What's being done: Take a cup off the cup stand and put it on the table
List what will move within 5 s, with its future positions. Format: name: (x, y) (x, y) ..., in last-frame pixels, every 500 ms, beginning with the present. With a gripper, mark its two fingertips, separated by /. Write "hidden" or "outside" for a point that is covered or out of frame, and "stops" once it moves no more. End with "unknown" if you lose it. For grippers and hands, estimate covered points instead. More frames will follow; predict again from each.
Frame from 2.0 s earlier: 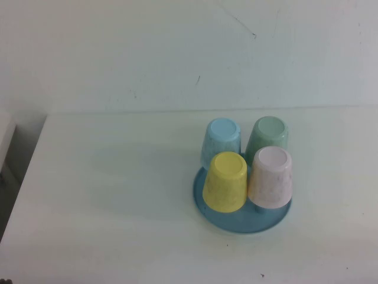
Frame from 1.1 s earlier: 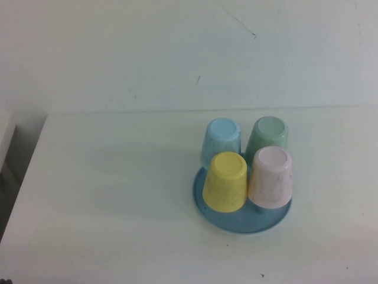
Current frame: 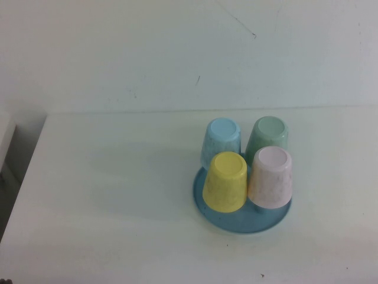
robot's left gripper: outside outside outside outside (12, 237)/(12, 237) (24, 227)/(25, 227) (17, 233)/(17, 233) (19, 231)/(20, 231) (20, 227)/(20, 227) (21, 225)/(21, 225) (23, 226)/(23, 226)
robot's right gripper: outside outside outside outside outside outside (362, 177)/(362, 177) (296, 178)/(302, 144) (278, 184)/(285, 148) (269, 176)/(276, 139) (260, 182)/(269, 149)

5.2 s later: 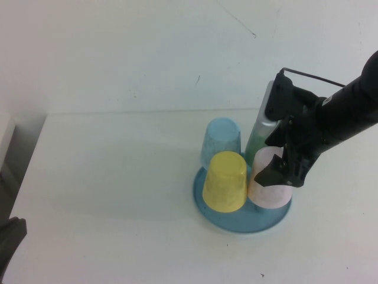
pink cup: (270, 177) (270, 176) (270, 175) (232, 160) (193, 145) (138, 146) (74, 164) (72, 160) (93, 167) (131, 188) (144, 196)
robot's left gripper: (23, 226)/(24, 226) (24, 227)/(24, 227) (24, 227)/(24, 227) (27, 230)/(28, 230) (64, 193)/(64, 193) (70, 190)/(81, 186) (75, 189)/(77, 189) (76, 187)/(76, 187) (91, 183)/(91, 183) (136, 168)/(136, 168) (157, 193)/(157, 193)
robot's right gripper: (259, 181)/(269, 148) (261, 181)/(270, 147) (266, 177)/(272, 149) (264, 140)/(276, 112) (230, 81)/(245, 58) (143, 127)/(146, 111) (98, 142)/(101, 121) (99, 137)/(102, 110) (217, 14)/(217, 12) (331, 73)/(331, 72) outside

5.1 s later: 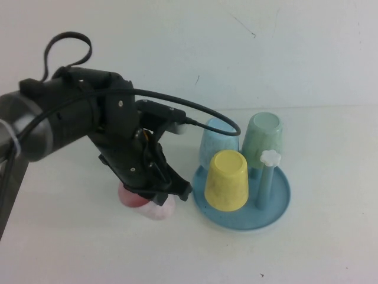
robot's left gripper: (161, 198)/(161, 198) (161, 212)/(168, 215) (152, 143)/(167, 149) (65, 52)/(66, 52) (13, 154)/(13, 154) (23, 169)/(24, 169) (23, 169)/(24, 169) outside outside outside outside

